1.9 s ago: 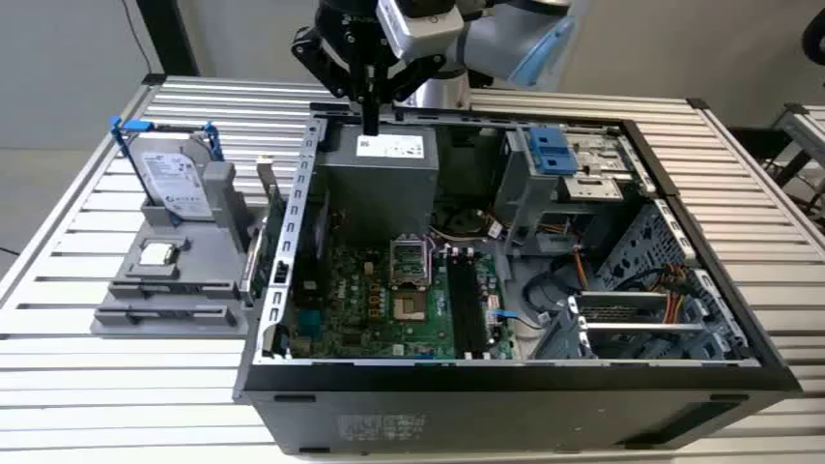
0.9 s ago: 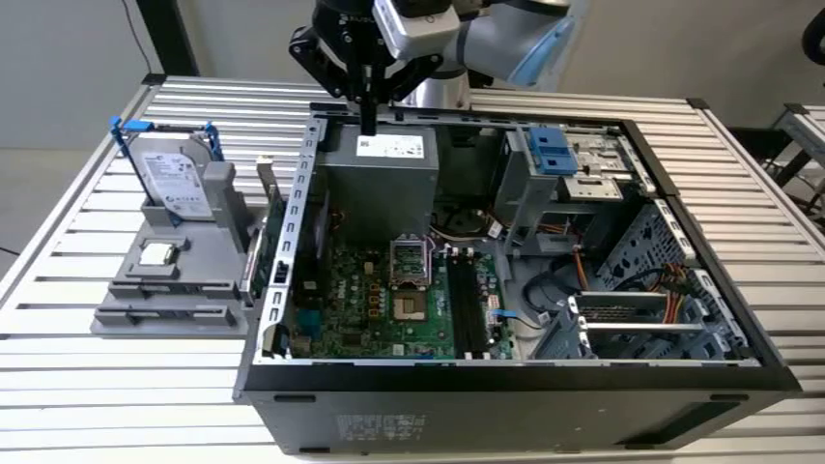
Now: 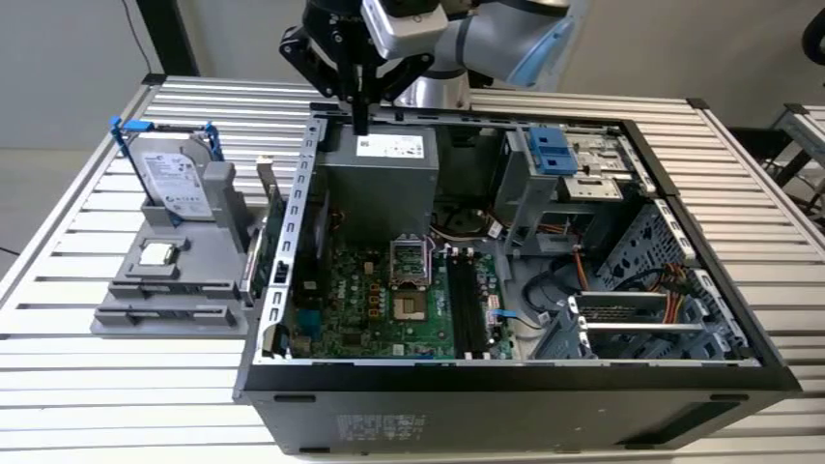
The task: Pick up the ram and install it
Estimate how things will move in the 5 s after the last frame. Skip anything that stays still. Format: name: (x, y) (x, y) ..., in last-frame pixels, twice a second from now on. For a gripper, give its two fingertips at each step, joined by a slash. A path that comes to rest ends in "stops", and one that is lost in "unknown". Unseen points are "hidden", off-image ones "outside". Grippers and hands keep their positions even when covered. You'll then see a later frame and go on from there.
gripper: (362, 129)/(362, 129) (357, 129)/(357, 129) (352, 129)/(352, 129) (346, 129)/(346, 129) (339, 128)/(339, 128) (330, 128)/(330, 128) (320, 128)/(320, 128) (311, 127)/(311, 127) (302, 127)/(302, 127) (293, 127)/(293, 127) (283, 126)/(283, 126)

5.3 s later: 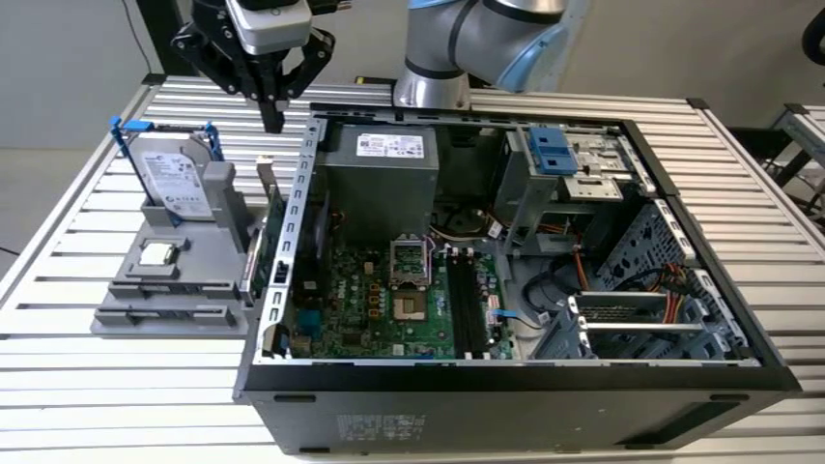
gripper: (278, 126)/(278, 126) (269, 126)/(269, 126) (260, 126)/(260, 126) (250, 125)/(250, 125) (240, 125)/(240, 125) (230, 125)/(230, 125) (219, 124)/(219, 124) (207, 124)/(207, 124) (195, 124)/(195, 124) (184, 123)/(184, 123) (173, 123)/(173, 123)

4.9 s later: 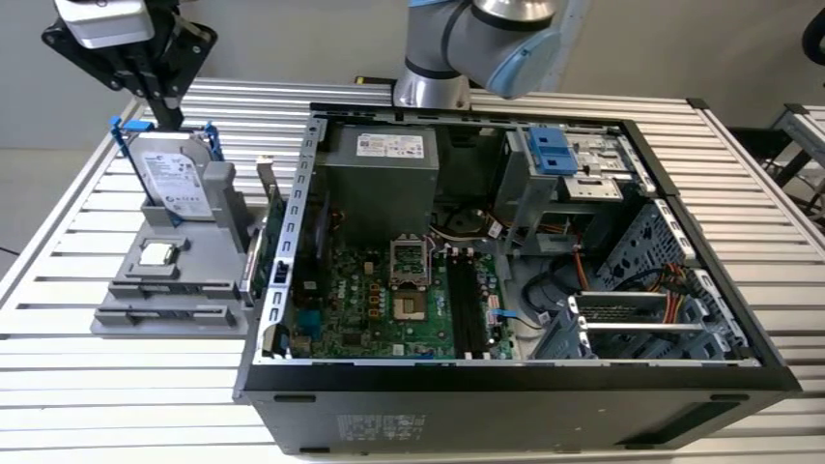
gripper: (175, 123)/(175, 123) (165, 122)/(165, 122) (156, 122)/(156, 122) (147, 122)/(147, 122) (137, 122)/(137, 122) (130, 121)/(130, 121) (130, 121)/(130, 121) (129, 121)/(129, 121) (129, 121)/(129, 121) (126, 126)/(126, 126) (120, 136)/(120, 136)

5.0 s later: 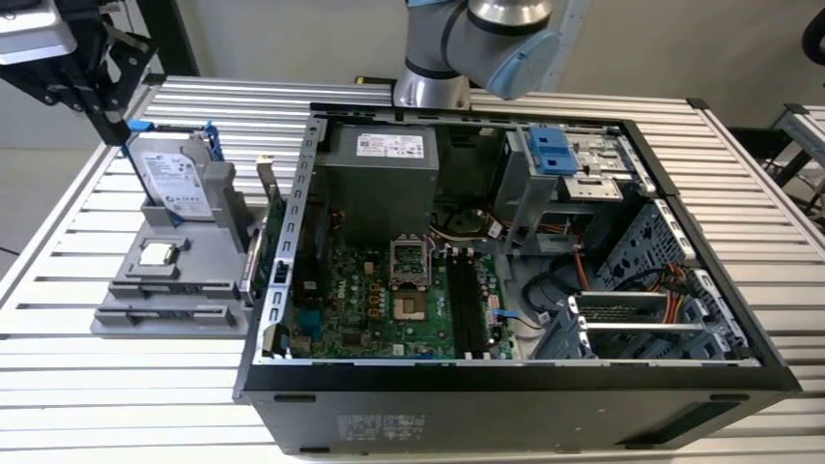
gripper: (120, 136)/(120, 136) (113, 147)/(113, 147) (106, 159)/(106, 159) (99, 170)/(99, 170) (96, 174)/(96, 174) stops

